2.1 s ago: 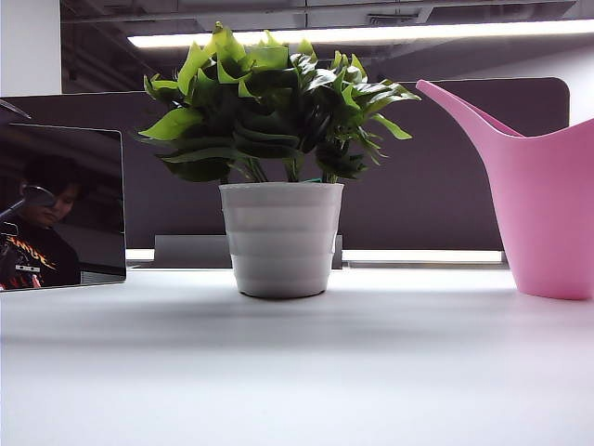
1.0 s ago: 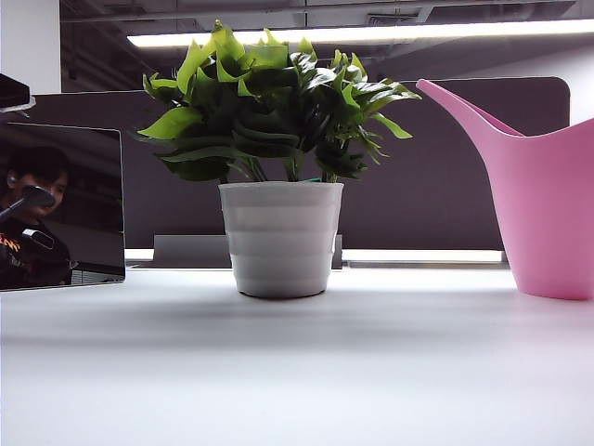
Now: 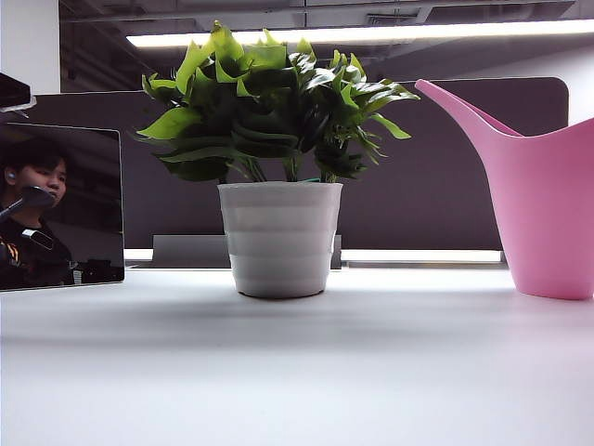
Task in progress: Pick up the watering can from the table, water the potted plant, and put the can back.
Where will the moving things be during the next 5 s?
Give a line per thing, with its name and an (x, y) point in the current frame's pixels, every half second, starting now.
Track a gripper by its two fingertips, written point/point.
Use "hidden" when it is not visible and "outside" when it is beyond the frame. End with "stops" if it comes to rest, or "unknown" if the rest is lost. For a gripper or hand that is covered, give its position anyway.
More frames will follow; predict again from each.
pink watering can: (540, 192) (540, 192) (540, 192) (540, 192) (539, 192) (539, 192) (539, 192) (540, 192) (543, 191) (541, 191) (533, 153)

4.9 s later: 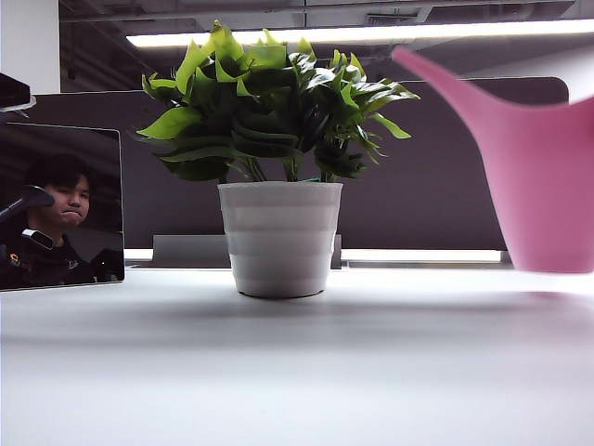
pink watering can: (532, 165) (535, 117) (520, 79) (499, 76) (496, 72) (496, 71) (498, 66) (503, 54) (495, 46) (504, 38) (509, 30)
robot's right gripper: outside outside outside (587, 31)/outside (577, 14)/outside (578, 9)/outside (576, 6)/outside outside outside outside outside

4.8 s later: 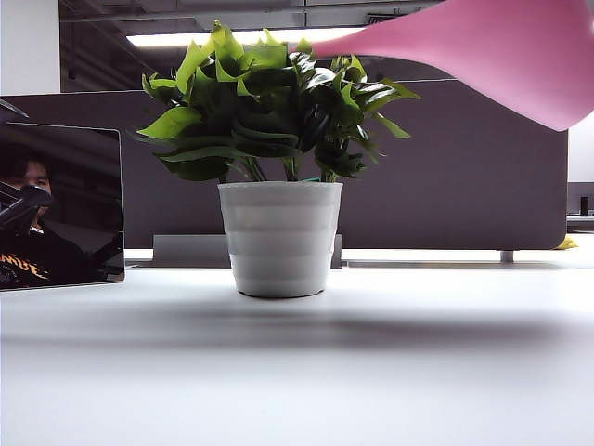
pink watering can: (509, 33) (511, 24) (512, 18) (510, 10) (502, 2) (494, 3) (495, 0) (506, 4) (522, 10) (528, 32) (528, 87)

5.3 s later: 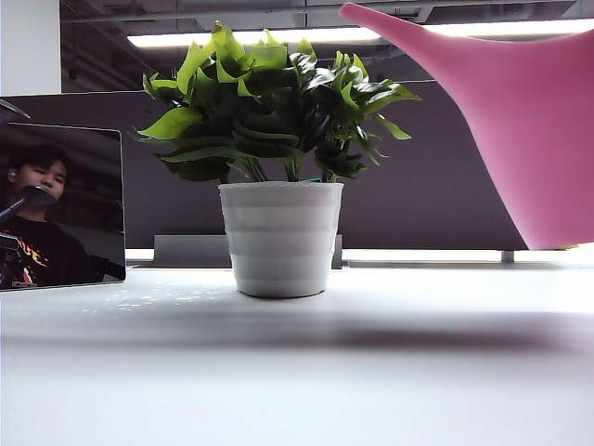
pink watering can: (528, 119) (532, 137) (534, 163) (534, 183) (534, 186) (535, 186) (540, 185) stops

